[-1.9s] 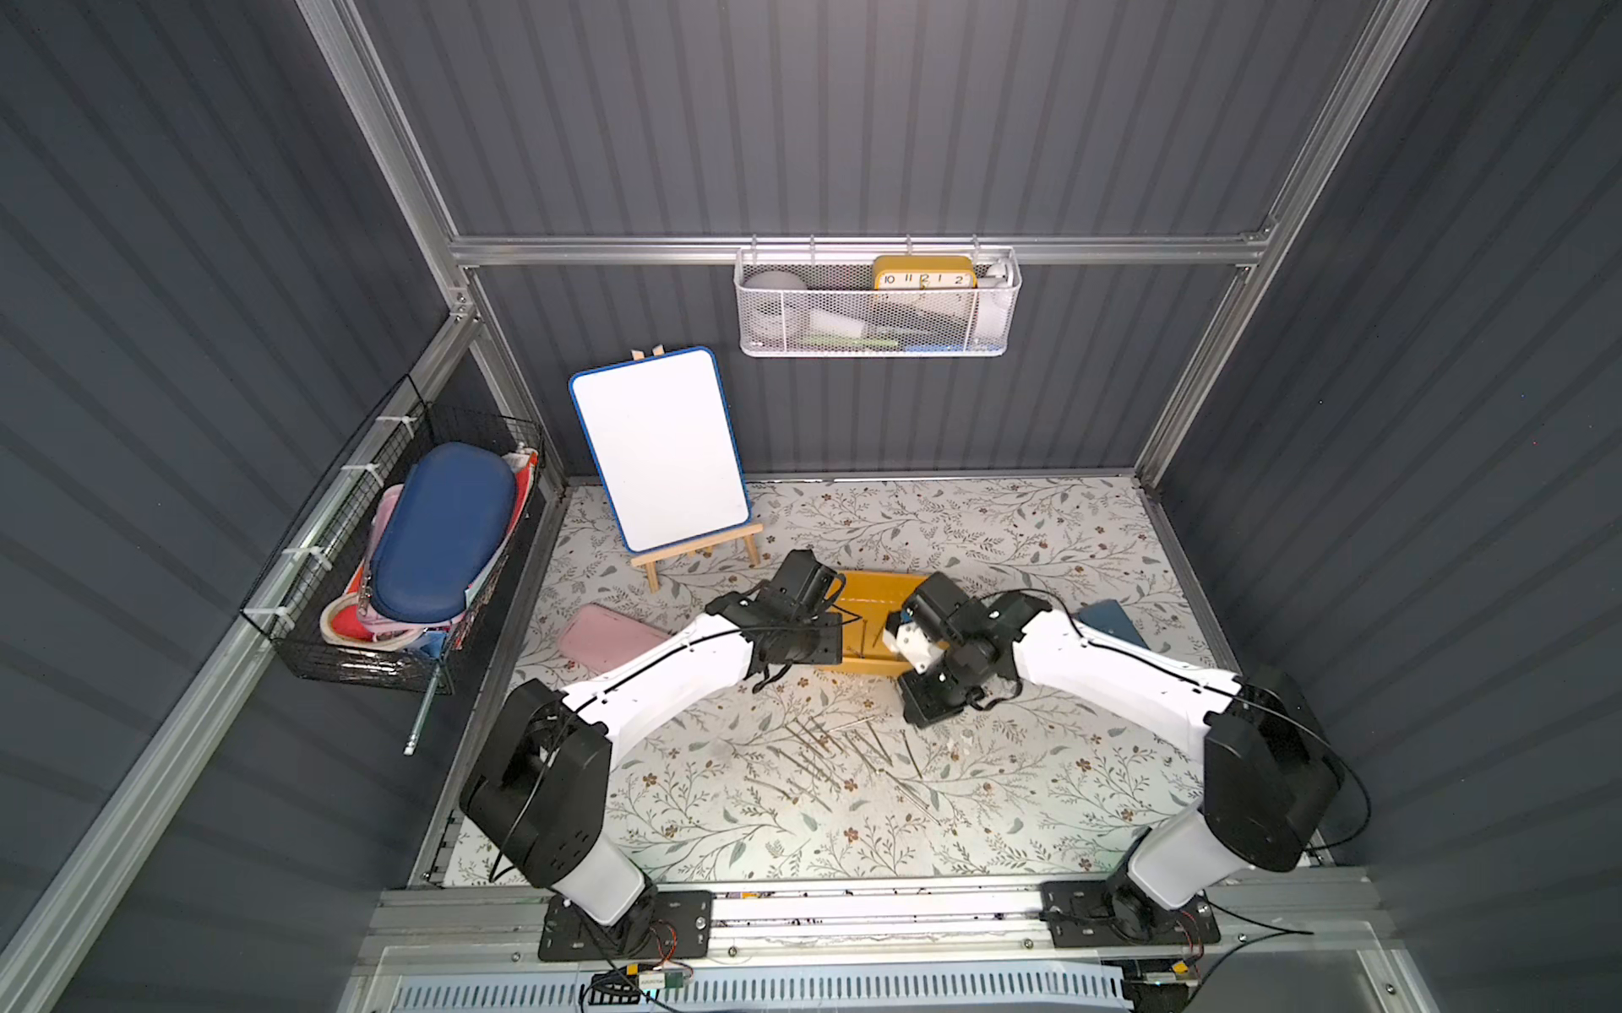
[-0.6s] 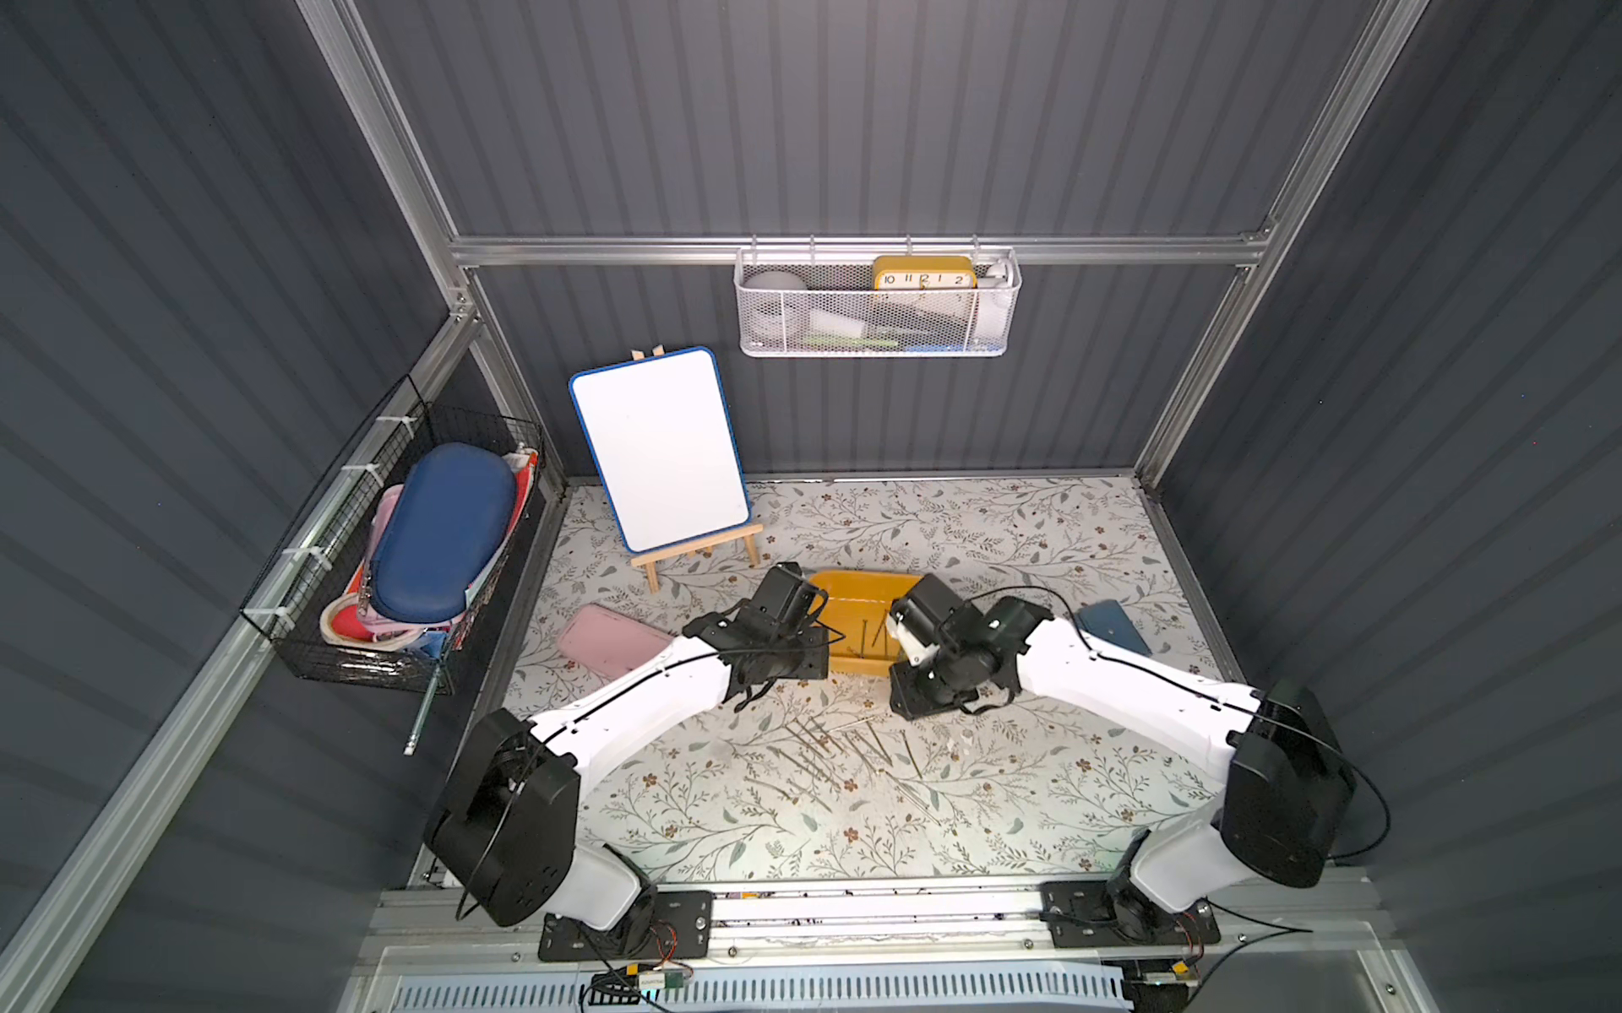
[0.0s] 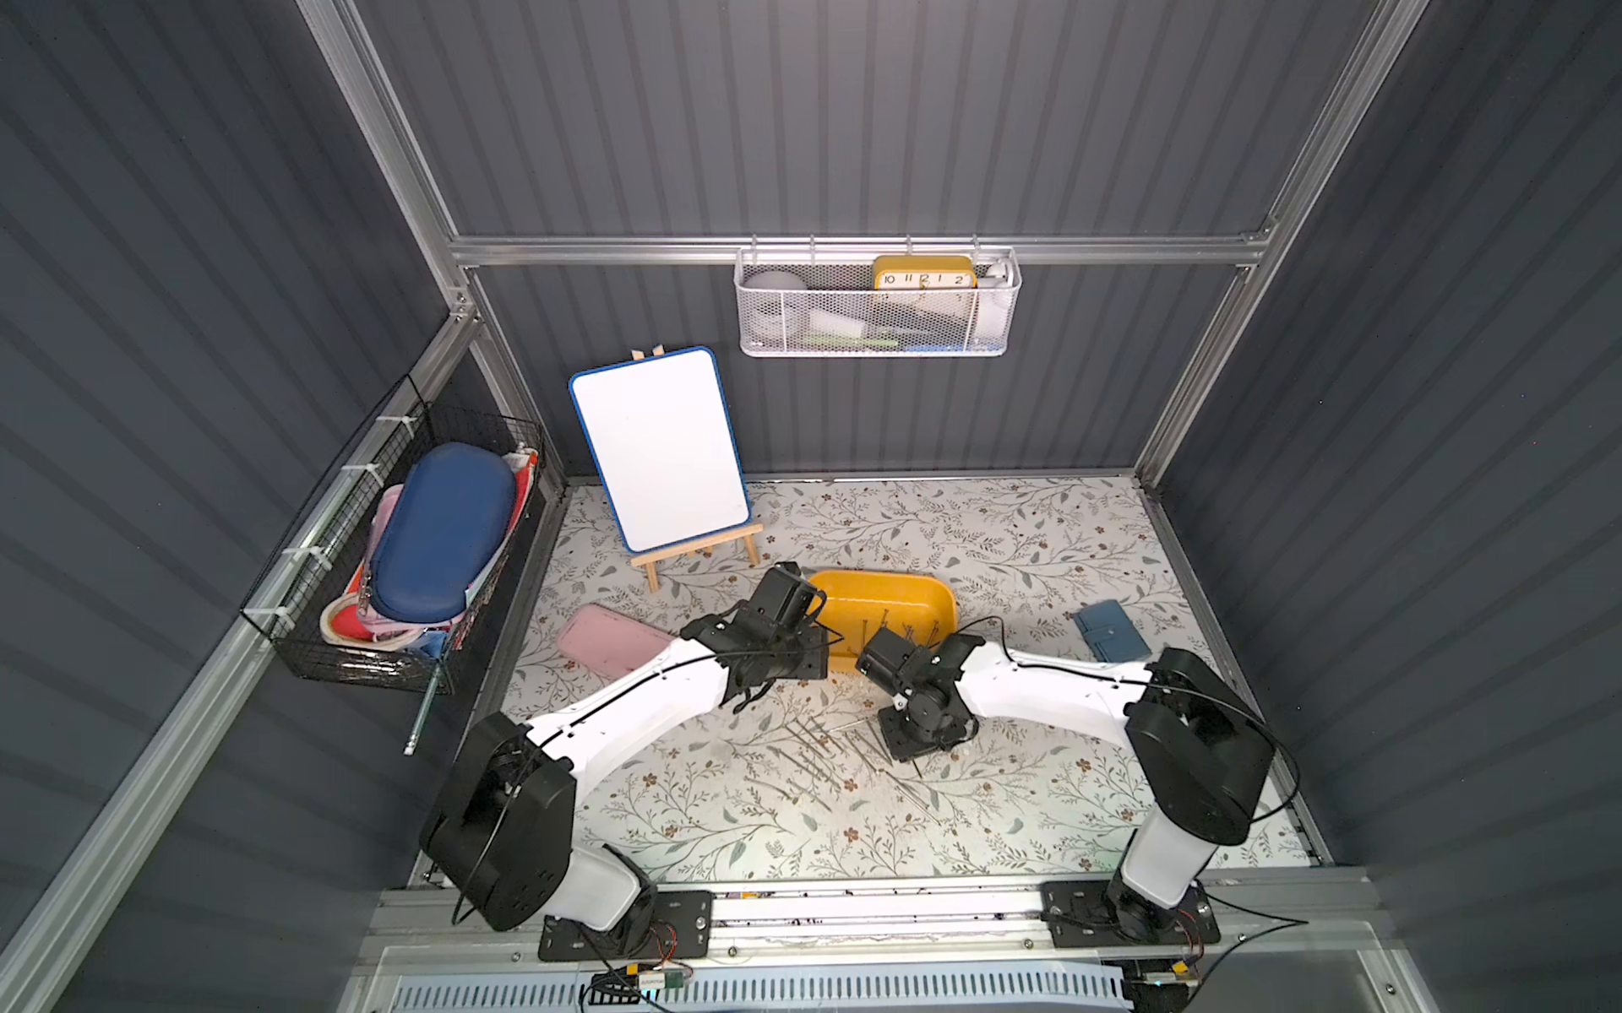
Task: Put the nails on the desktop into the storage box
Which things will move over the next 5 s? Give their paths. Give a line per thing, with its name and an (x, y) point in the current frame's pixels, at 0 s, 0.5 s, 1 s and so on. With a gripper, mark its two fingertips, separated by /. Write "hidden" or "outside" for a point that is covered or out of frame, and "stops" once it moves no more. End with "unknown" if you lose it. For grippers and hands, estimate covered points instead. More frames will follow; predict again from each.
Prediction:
thin metal nail: (910, 752) hidden (910, 638) (912, 641) (912, 641) hidden hidden hidden hidden hidden hidden
right gripper: (895, 755)/(907, 750) (895, 757)/(902, 755) (907, 626)/(915, 623) (902, 631)/(912, 628) (892, 641)/(905, 636) (876, 722)/(888, 715) (866, 753)/(879, 746) stops

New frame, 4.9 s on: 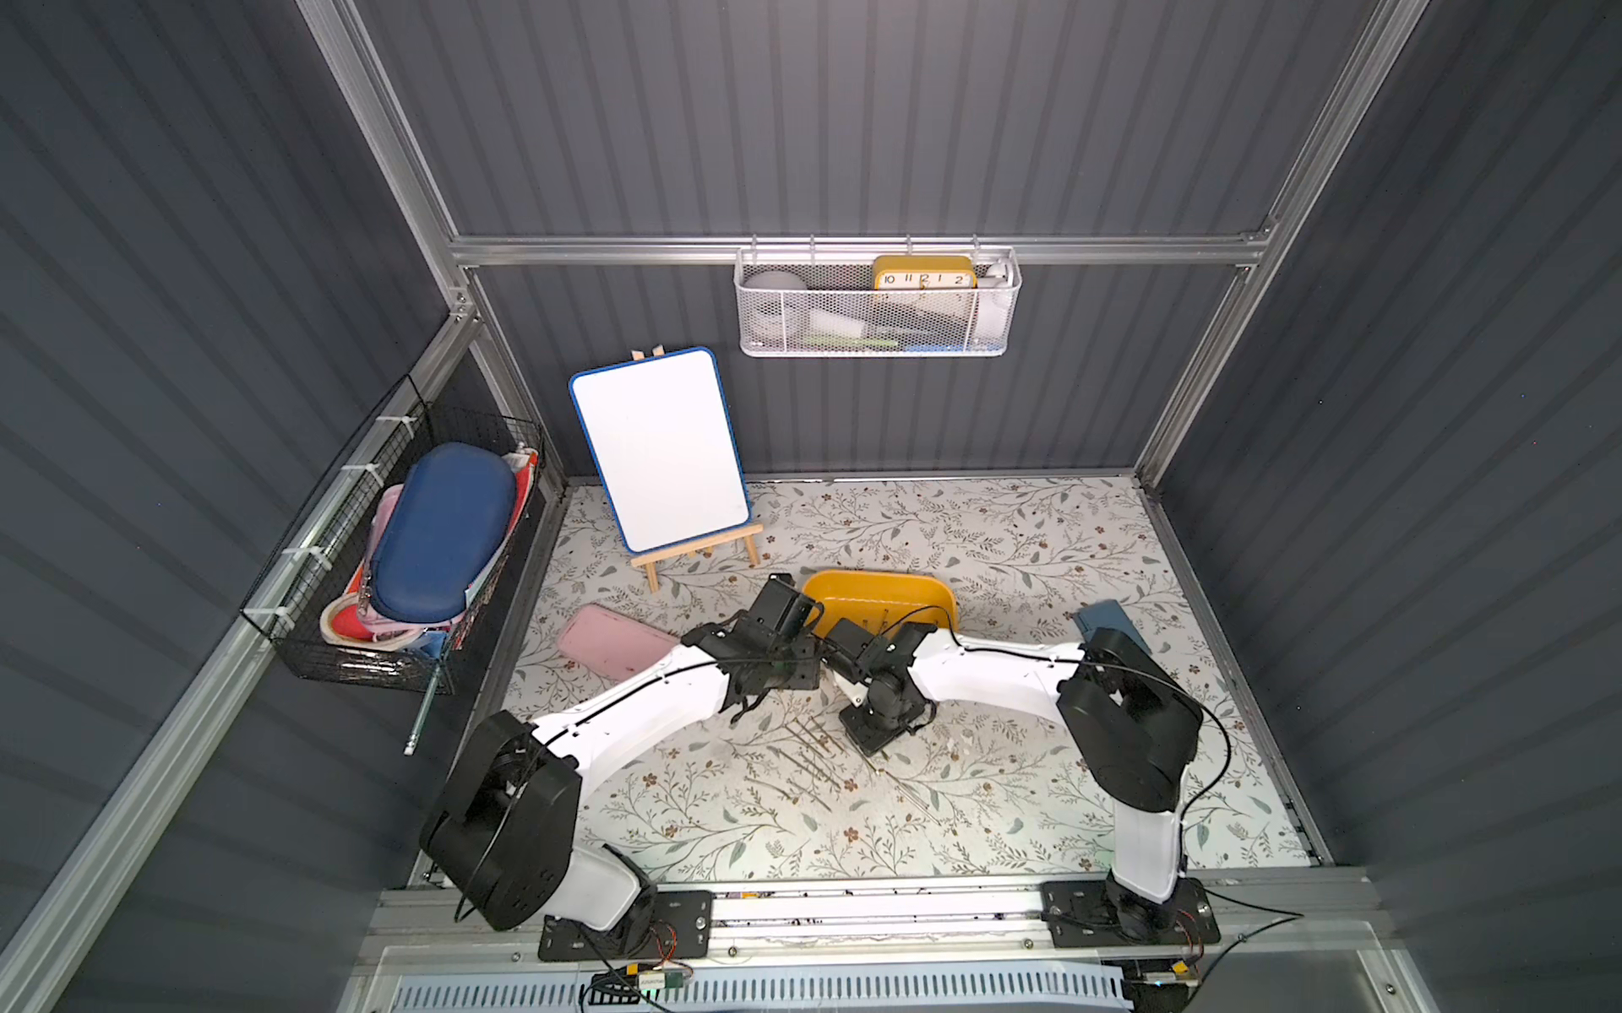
left gripper: (814, 686)/(814, 671) (814, 686)/(814, 671) (814, 686)/(814, 671) (814, 686)/(814, 671) (814, 686)/(814, 671) (814, 687)/(814, 672) (814, 688)/(814, 673) (814, 686)/(814, 671) (814, 686)/(814, 671) (888, 744)/(897, 730) (968, 859)/(983, 851)
right gripper: (859, 747)/(867, 742) (872, 745)/(879, 739) (877, 748)/(887, 743) (881, 748)/(891, 743) (883, 747)/(894, 742) (879, 749)/(888, 744) (877, 736)/(885, 731) (895, 652)/(902, 647) (893, 620)/(902, 618) (904, 613)/(914, 608) (991, 626)/(999, 615)

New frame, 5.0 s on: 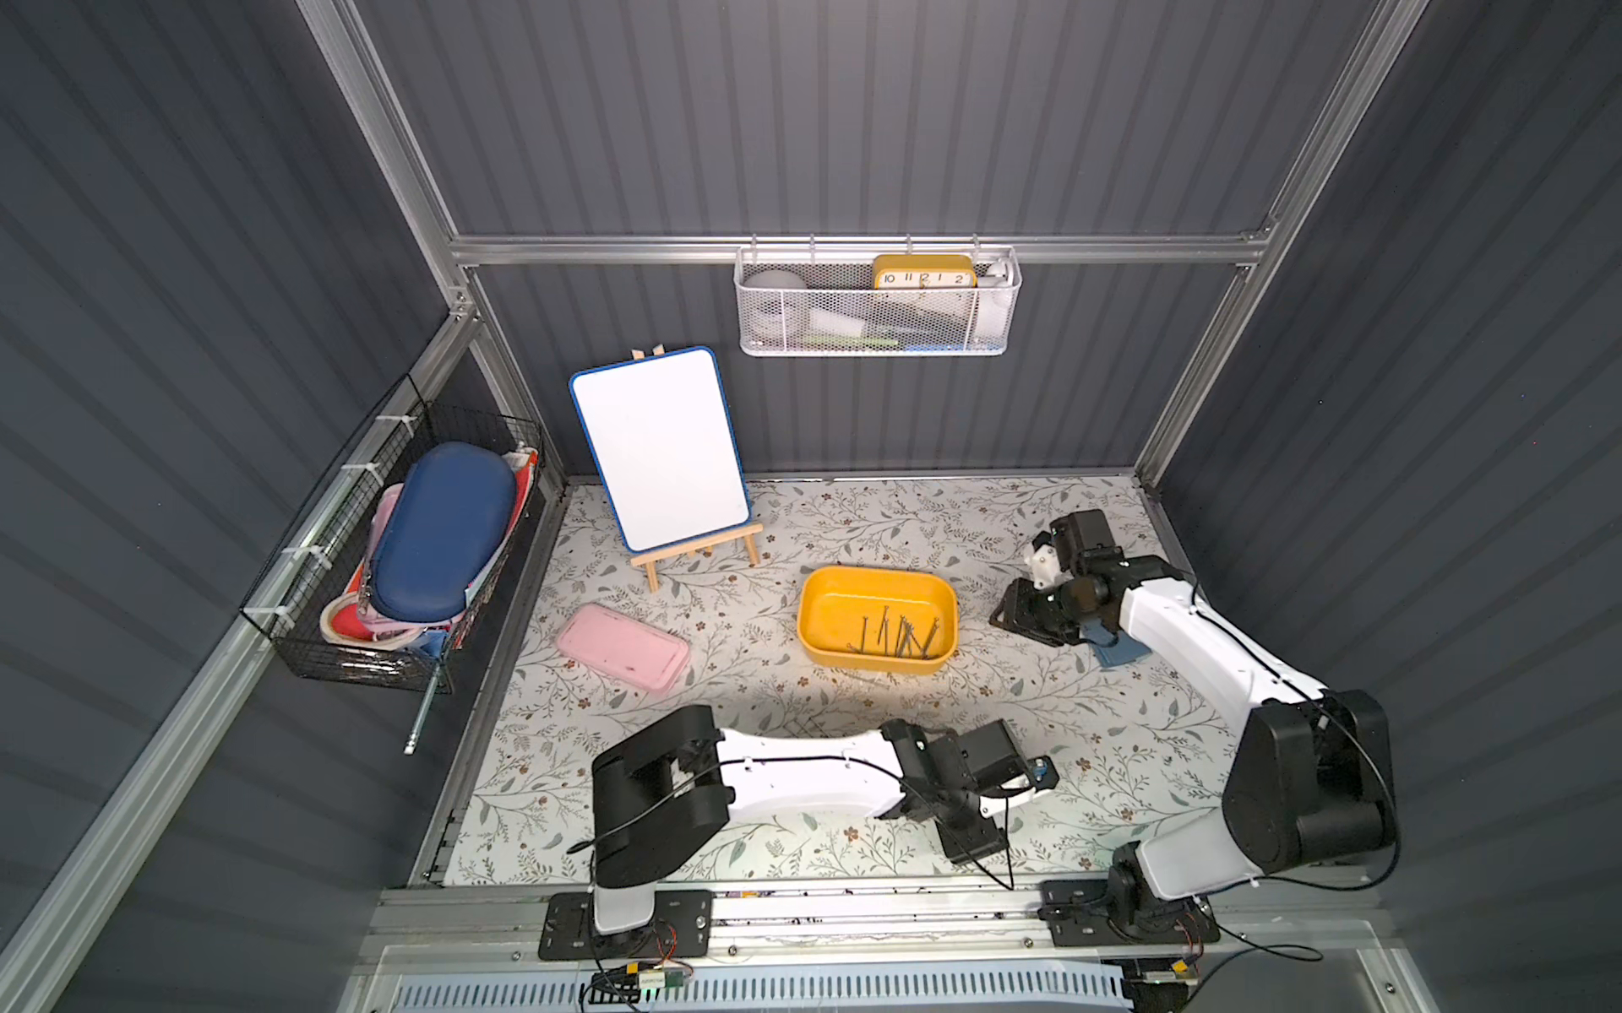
thin metal nail: hidden hidden hidden hidden (941, 772) (931, 676) (858, 625) (849, 638) stops
left gripper: (968, 859)/(983, 851) (974, 857)/(989, 851) (978, 855)/(993, 850) (980, 846)/(994, 841) (979, 795)/(988, 790) (942, 674)/(949, 671) (864, 609)/(871, 609) (848, 622)/(861, 622) (832, 608)/(847, 608) (812, 710)/(816, 696) (804, 726)/(806, 711)
right gripper: (991, 626)/(999, 615) (985, 633)/(993, 623) (983, 641)/(991, 631) (985, 647)/(992, 637) (995, 641)/(1003, 631) (1008, 636)/(1015, 626) (1005, 637)/(1013, 627) (1000, 638)/(1008, 628) (940, 733)/(949, 725) (906, 788)/(919, 780) (858, 759)/(870, 752)

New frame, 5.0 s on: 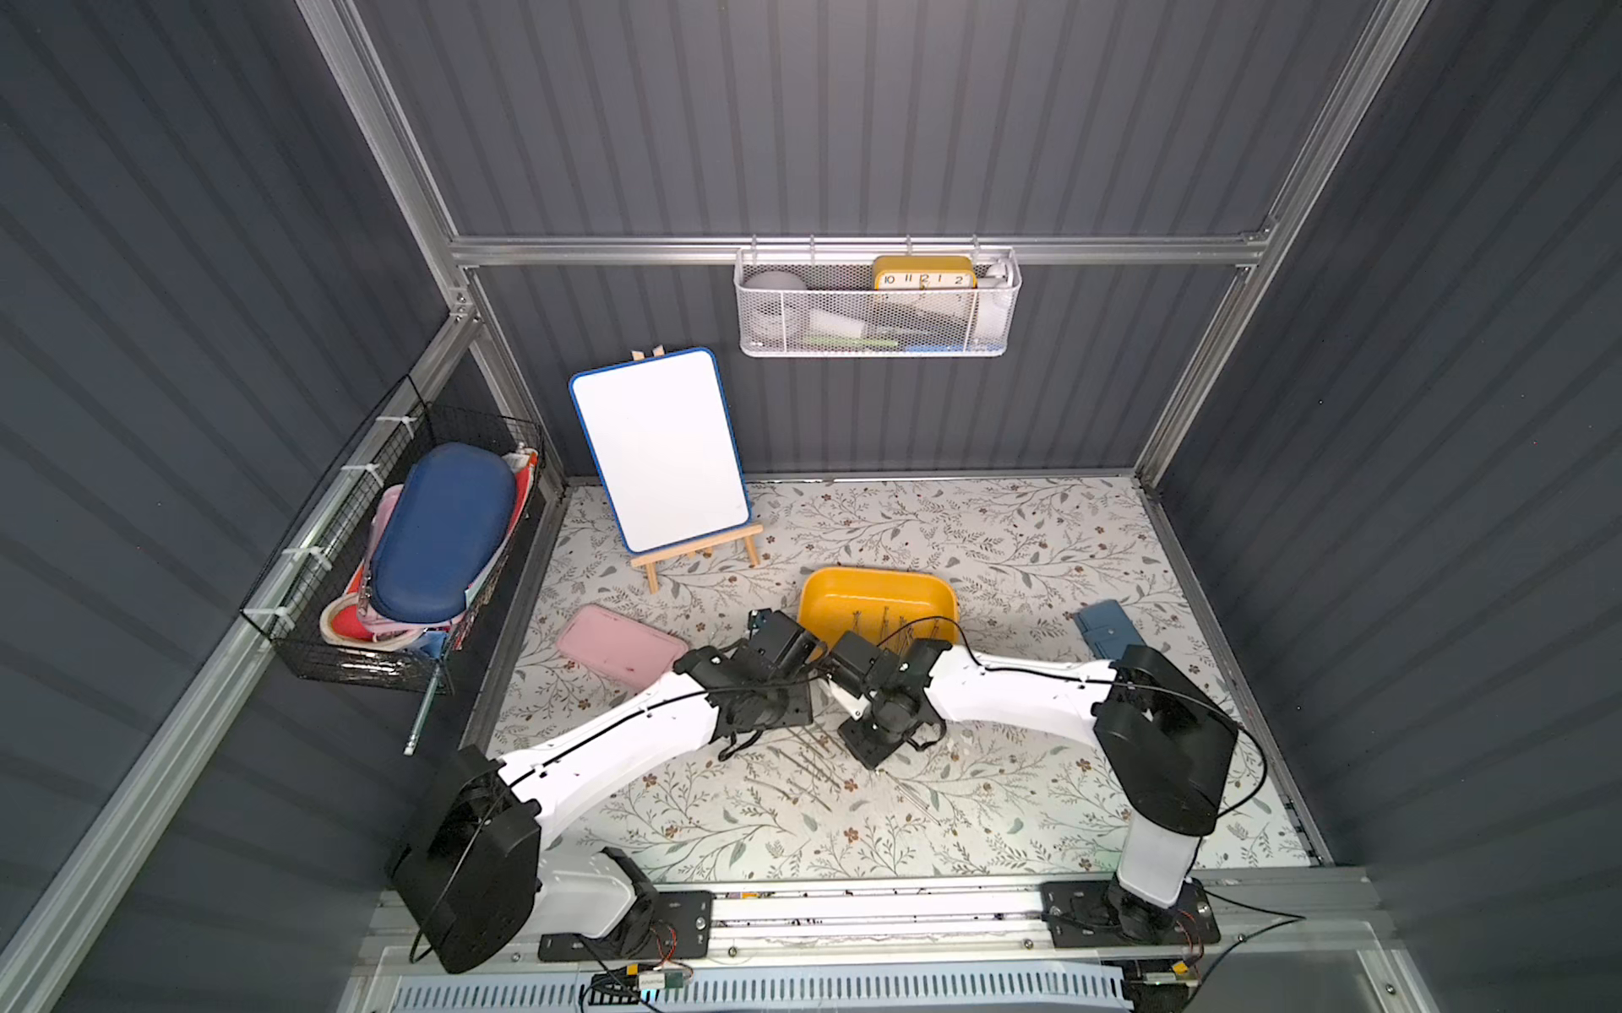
thin metal nail: hidden hidden (864, 727) (892, 655) (898, 631) stops
left gripper: (803, 727)/(806, 712) (780, 724)/(780, 709) (775, 726)/(775, 711) (777, 727)/(777, 712) (780, 727)/(780, 712) (820, 745)/(826, 732) (886, 804)/(900, 793) (906, 823)/(920, 813) (903, 822)/(916, 812) (905, 818)/(918, 808) (908, 808)/(921, 798)
right gripper: (854, 757)/(867, 750) (850, 753)/(857, 748) (859, 732)/(867, 727) (890, 650)/(897, 647) (899, 622)/(908, 620) (901, 607)/(911, 601) (946, 623)/(955, 614) (966, 681)/(976, 671) (969, 707)/(979, 697) stops

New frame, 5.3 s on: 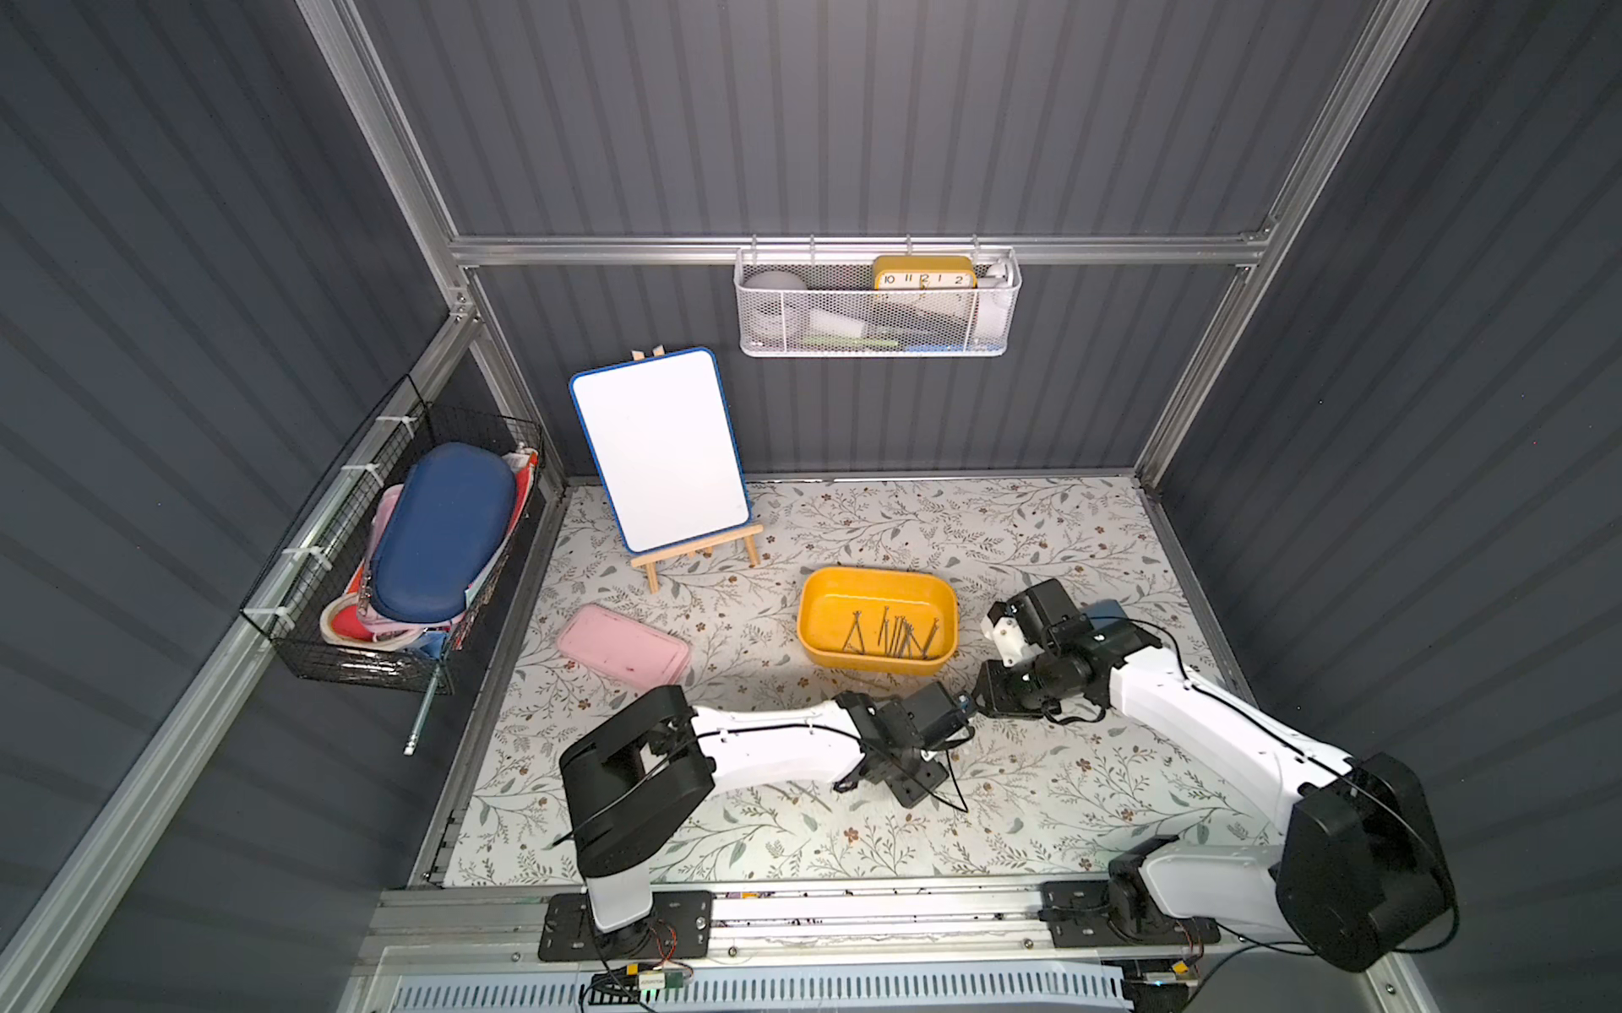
left gripper: (910, 803)/(922, 793) (912, 798)/(925, 788) (915, 795)/(925, 788) (921, 778)/(927, 773) (930, 744)/(935, 739) (905, 673)/(911, 670) (856, 602)/(863, 602) (834, 618)/(841, 618) (828, 610)/(843, 610) (818, 616)/(830, 611) (804, 659)/(812, 647)
right gripper: (971, 709)/(981, 699) (973, 712)/(983, 702) (976, 712)/(986, 702) (976, 711)/(986, 700) (983, 704)/(993, 694) (1001, 690)/(1011, 680) (1007, 683)/(1017, 673) (996, 689)/(1006, 679) (940, 766)/(950, 757) (919, 801)/(932, 794) (896, 800)/(907, 793)

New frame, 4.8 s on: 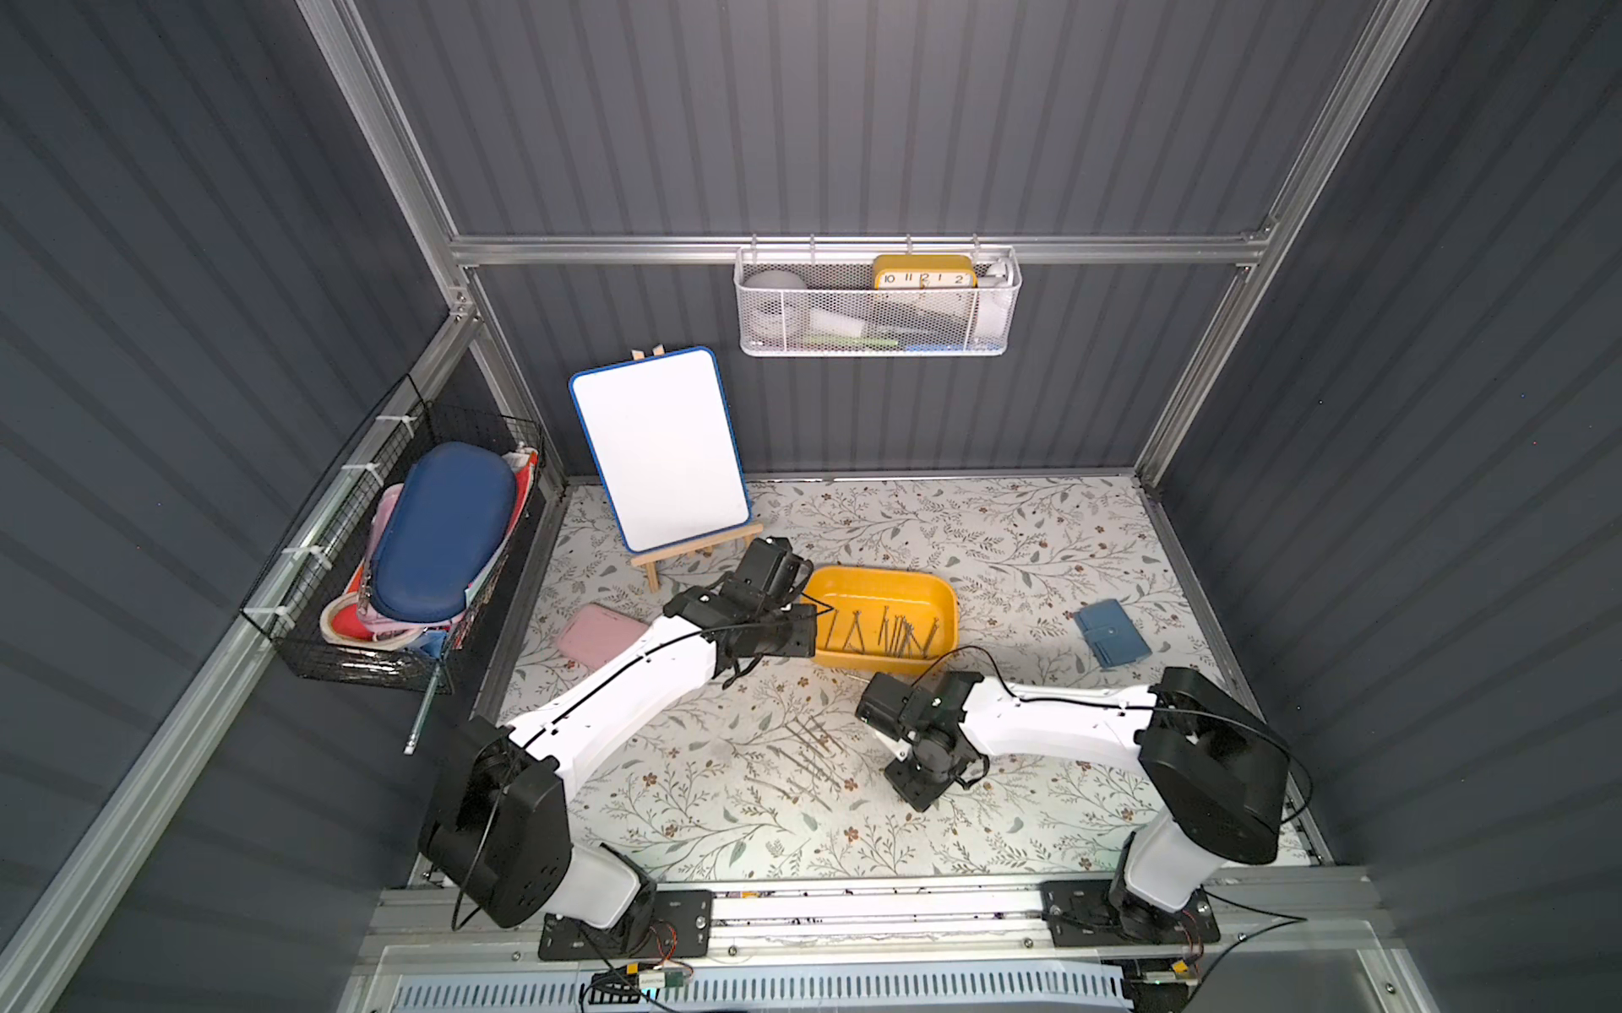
thin metal nail: (895, 785) hidden (907, 633) (905, 638) (905, 638) hidden hidden hidden hidden hidden (905, 638)
thin metal nail: (811, 737) (811, 737) (811, 737) (811, 737) (811, 737) (811, 737) (811, 737) (811, 737) (812, 725) (848, 668) (898, 620)
left gripper: (806, 658)/(814, 646) (801, 661)/(808, 648) (796, 669)/(801, 656) (793, 678)/(795, 666) (788, 695)/(788, 680) (765, 694)/(763, 679) (747, 691)/(744, 676) stops
right gripper: (902, 803)/(915, 795) (887, 795)/(895, 790) (907, 623)/(915, 620) (898, 622)/(908, 619) (865, 634)/(875, 627) (838, 710)/(849, 703) (816, 739)/(829, 731) (806, 737)/(816, 731) (806, 725)/(814, 720) (844, 663)/(852, 659) (894, 609)/(902, 606)

